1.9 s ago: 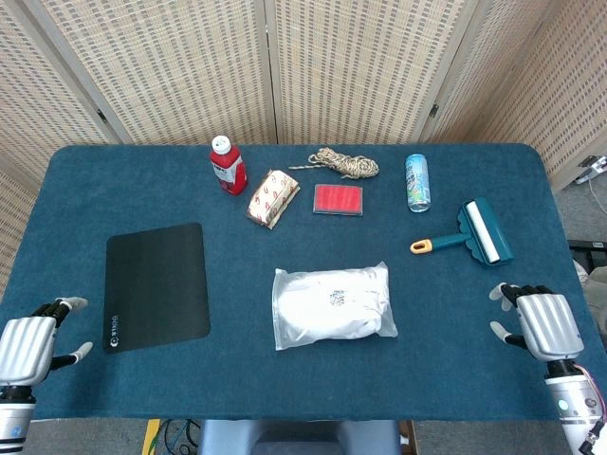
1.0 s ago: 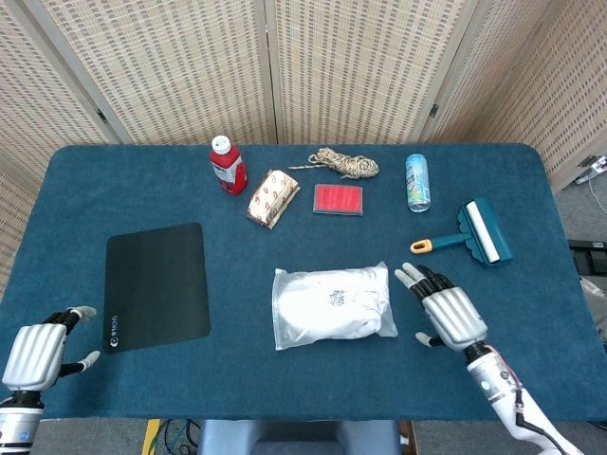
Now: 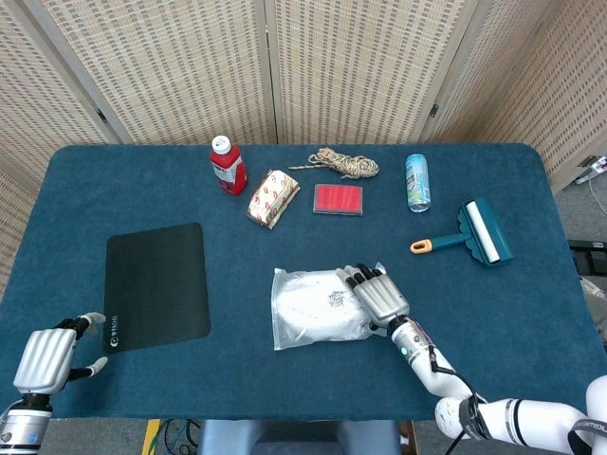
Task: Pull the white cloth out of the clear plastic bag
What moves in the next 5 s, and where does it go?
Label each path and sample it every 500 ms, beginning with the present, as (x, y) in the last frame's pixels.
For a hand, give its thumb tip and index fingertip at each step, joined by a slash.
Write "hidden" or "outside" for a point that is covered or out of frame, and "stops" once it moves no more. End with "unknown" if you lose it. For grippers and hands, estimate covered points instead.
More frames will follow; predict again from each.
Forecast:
white cloth: (329, 307) (321, 301) (308, 293) (287, 293) (281, 287) (277, 285) (278, 286) stops
clear plastic bag: (330, 307) (321, 300) (308, 292) (287, 293) (281, 287) (275, 286) (275, 288) (276, 288) (277, 290) (281, 287) (286, 289)
left robot hand: (105, 359)/(104, 318) (112, 360)/(111, 319) (130, 343)/(129, 304) (184, 311)/(183, 272) (208, 312)/(209, 273) (218, 320)/(222, 273) (228, 327)/(233, 272) (232, 325)/(238, 273) (234, 323)/(242, 276) (226, 316)/(233, 271) (216, 307)/(221, 277)
right robot hand: (366, 327)/(338, 272) (353, 319)/(334, 283) (344, 310)/(324, 274) (332, 300)/(309, 275) (329, 296)/(304, 269) (323, 294)/(296, 266) (318, 295)/(292, 268) (318, 296)/(292, 269) (317, 297)/(291, 271) (326, 296)/(301, 269) (334, 297)/(311, 271)

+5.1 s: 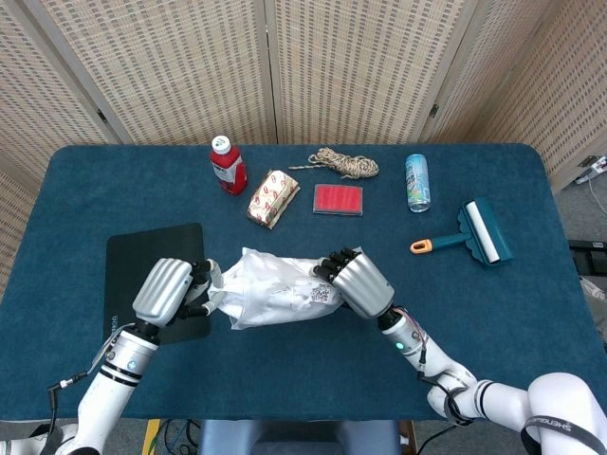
white cloth: (281, 290) (271, 303) (270, 307) (270, 308) (269, 308) (267, 309) (272, 297) (277, 286) (262, 292) (256, 294) (249, 297)
clear plastic bag: (287, 289) (276, 303) (274, 306) (274, 307) (274, 307) (274, 308) (302, 292) (350, 283) (375, 285) (383, 284) (382, 284)
left robot hand: (213, 305)/(219, 279) (216, 316)/(224, 281) (218, 322)/(226, 284) (218, 324)/(227, 286) (217, 325)/(225, 288) (214, 325)/(222, 289) (201, 318)/(204, 291) (193, 306)/(196, 281) (185, 302)/(188, 275) (174, 298)/(176, 272) (164, 296)/(167, 271)
right robot hand: (336, 297)/(313, 271) (340, 299)/(310, 255) (351, 298)/(327, 260) (343, 297)/(324, 266) (332, 296)/(316, 269) (330, 295)/(317, 271) (359, 283)/(348, 257) (410, 272)/(398, 245) (435, 270)/(425, 241) (444, 270)/(433, 238) (445, 271)/(433, 238)

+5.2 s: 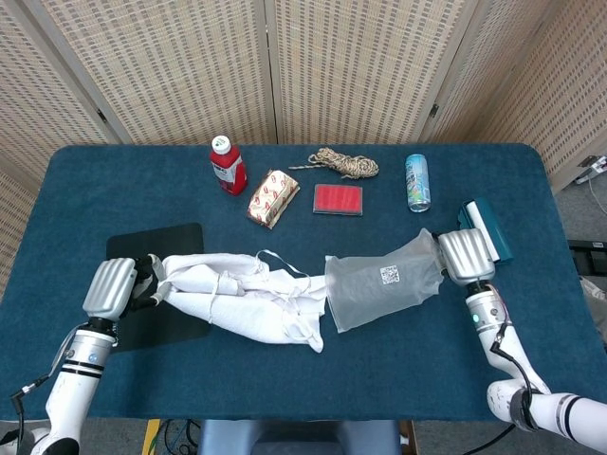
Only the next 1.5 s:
left robot hand: (160, 296)/(163, 270) (168, 301)/(163, 233) (144, 300)/(141, 235) (95, 318)/(90, 253)
right robot hand: (445, 271)/(433, 238) (446, 282)/(421, 212) (469, 279)/(461, 211) (502, 311)/(498, 246)

